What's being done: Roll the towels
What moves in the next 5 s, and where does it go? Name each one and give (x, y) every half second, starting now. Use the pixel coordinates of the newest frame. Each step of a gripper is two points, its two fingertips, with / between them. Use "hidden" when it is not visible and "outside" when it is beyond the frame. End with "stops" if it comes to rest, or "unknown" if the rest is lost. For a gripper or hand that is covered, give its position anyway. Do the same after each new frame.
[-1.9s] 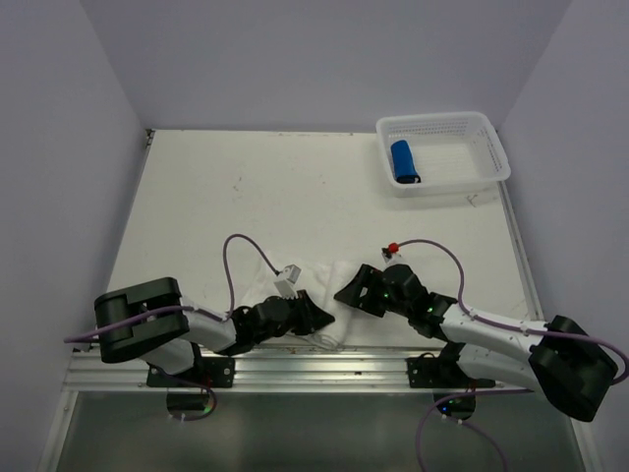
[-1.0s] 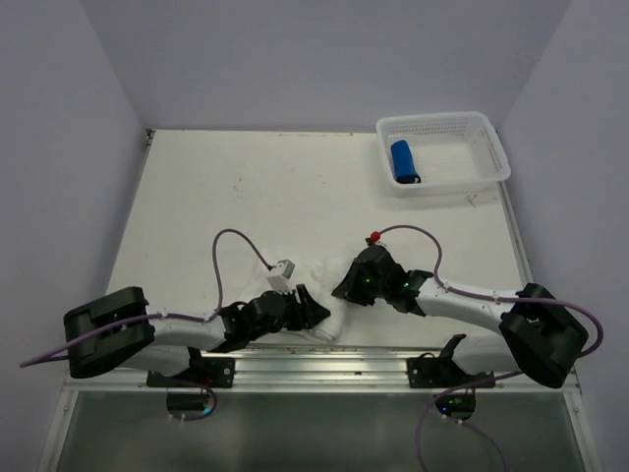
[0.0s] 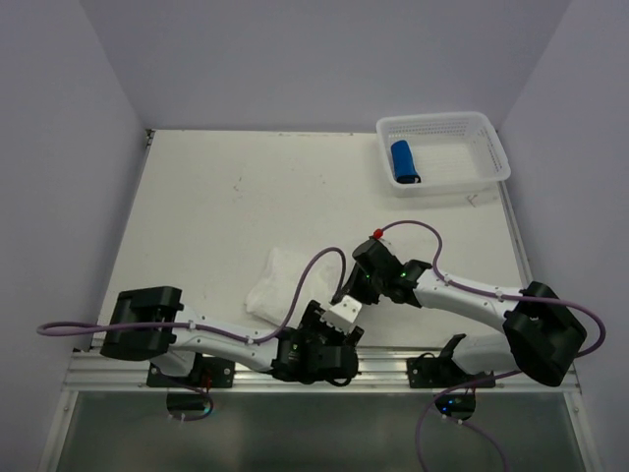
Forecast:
white towel: (303, 293) (303, 293) (305, 294) (304, 292) (303, 290) (304, 287) (305, 288) (309, 290) (313, 294) (316, 298) (319, 303)
robot's left gripper: (320, 316)/(347, 333) (325, 318)/(353, 337) (328, 322)/(343, 333) (329, 327)/(332, 328) (321, 325)/(325, 327) (318, 326)/(322, 327) (316, 327)/(320, 328) (315, 328)/(319, 328) (333, 327)/(336, 327) (336, 331)/(339, 331) (335, 339)/(337, 337)
robot's right gripper: (342, 294)/(346, 296) (343, 294)/(347, 296) (345, 295)/(349, 297) (339, 292)/(354, 299) (336, 285)/(355, 295) (339, 280)/(359, 289) (342, 279)/(356, 286) (344, 280)/(356, 286) (360, 278)/(371, 283) (361, 280)/(371, 283) (344, 269)/(364, 272)

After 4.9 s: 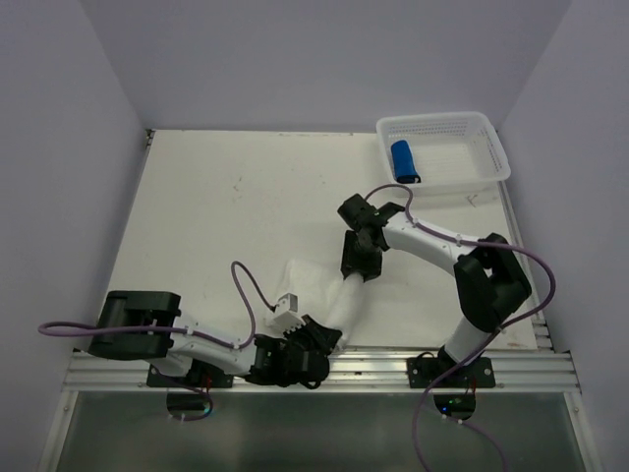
robot's left gripper: (335, 336)/(338, 335) (333, 346)/(336, 345) (328, 346)/(331, 344) (324, 345)/(326, 343) (323, 344)/(325, 342) (326, 343)/(328, 341) (326, 348)/(333, 338) (311, 343)/(331, 338) (317, 337)/(349, 344) (320, 325)/(355, 338) (330, 317)/(358, 330)
robot's right gripper: (347, 275)/(363, 278) (336, 223)/(364, 229) (367, 279)/(380, 282) (346, 305)/(360, 308) (335, 312)/(354, 315) (320, 311)/(337, 314) (326, 307)/(339, 309) (336, 300)/(350, 301) stops

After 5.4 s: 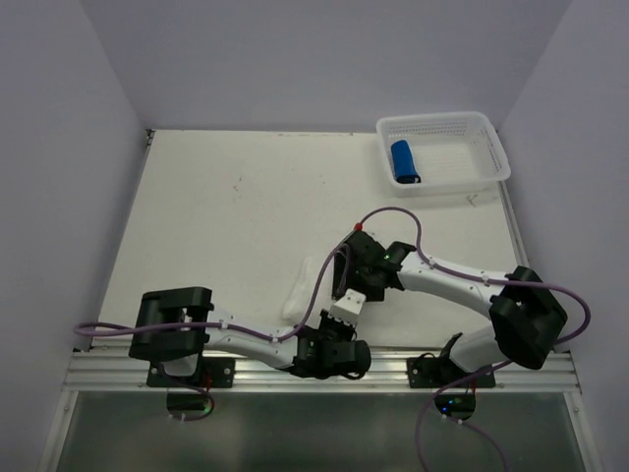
white towel: (322, 294) (331, 288) (331, 291) (329, 293) (329, 291) (331, 288) (332, 287) (330, 286) (322, 284) (317, 282) (316, 282)
robot's left gripper: (342, 321)/(343, 321) (331, 310)/(333, 310) (329, 310)/(330, 310) (325, 314)/(328, 314) (310, 296)/(327, 297) (313, 296)/(344, 310) (313, 302)/(343, 320) (317, 310)/(331, 316) (310, 307)/(322, 310) (306, 308)/(315, 307) (305, 310)/(313, 308)
robot's right gripper: (334, 296)/(361, 298) (344, 272)/(372, 279) (344, 284)/(369, 295) (330, 284)/(345, 292) (333, 283)/(346, 288) (332, 281)/(345, 287) (333, 281)/(347, 287) (330, 281)/(351, 289) (329, 271)/(359, 282) (328, 279)/(355, 290) (305, 277)/(332, 286)

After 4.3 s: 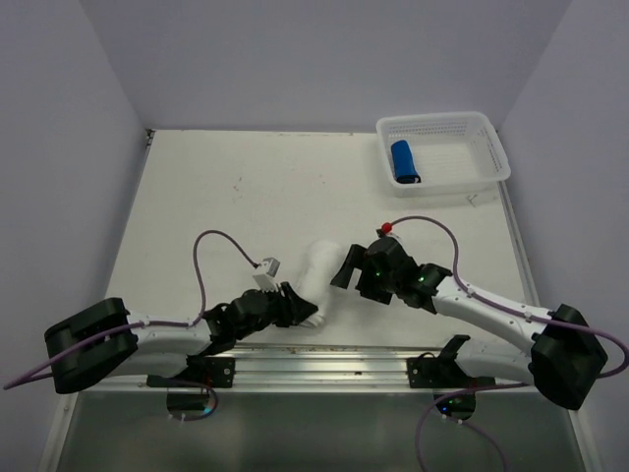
white towel: (317, 282) (316, 282) (316, 282) (316, 282) (321, 266) (350, 177) (402, 138) (429, 143) (435, 148) (443, 155) (452, 163)
robot's left gripper: (307, 307)/(316, 307) (305, 309)/(313, 308) (305, 309)/(313, 307) (305, 309)/(313, 308) (300, 304)/(315, 303) (278, 253)/(301, 255) (264, 241)/(293, 245) (263, 238)/(290, 243) (264, 239)/(291, 243) (264, 242)/(291, 246) (266, 246)/(293, 251)
robot's right gripper: (332, 282)/(360, 292) (311, 278)/(338, 287) (306, 275)/(335, 282) (297, 281)/(328, 284) (307, 278)/(318, 278) (340, 185)/(351, 185) (406, 127)/(418, 125) (420, 148)/(431, 146) (423, 136)/(434, 136) (432, 132)/(442, 134) (443, 152)/(452, 157)

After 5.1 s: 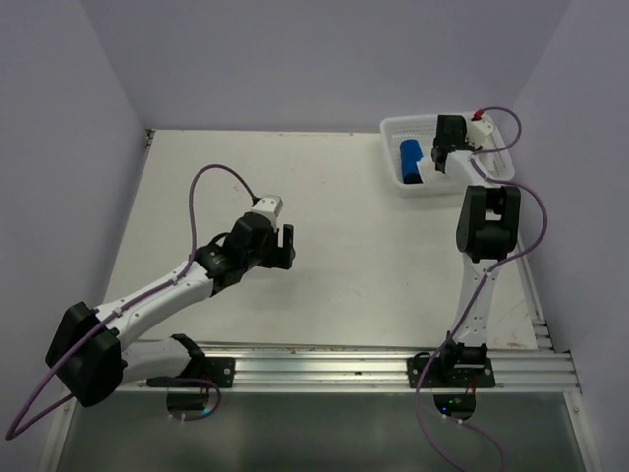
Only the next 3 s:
white towel: (454, 165) (454, 168) (452, 172) (446, 174) (440, 175) stops
white plastic basket: (446, 153) (444, 156) (442, 161) (437, 164) stops
rolled blue towel: (412, 161) (410, 166) (408, 171) (402, 175) (396, 174) stops
robot's left gripper: (267, 248)/(293, 253) (269, 249)/(295, 254) (269, 247)/(295, 253) (271, 248)/(297, 253) (275, 247)/(300, 253) (274, 244)/(300, 251) (249, 203)/(280, 207)
robot's right gripper: (452, 158)/(459, 165) (454, 155)/(464, 172) (449, 157)/(461, 180) (447, 156)/(458, 181) (432, 157)/(445, 182) (438, 149)/(452, 177) (368, 167)/(401, 179)

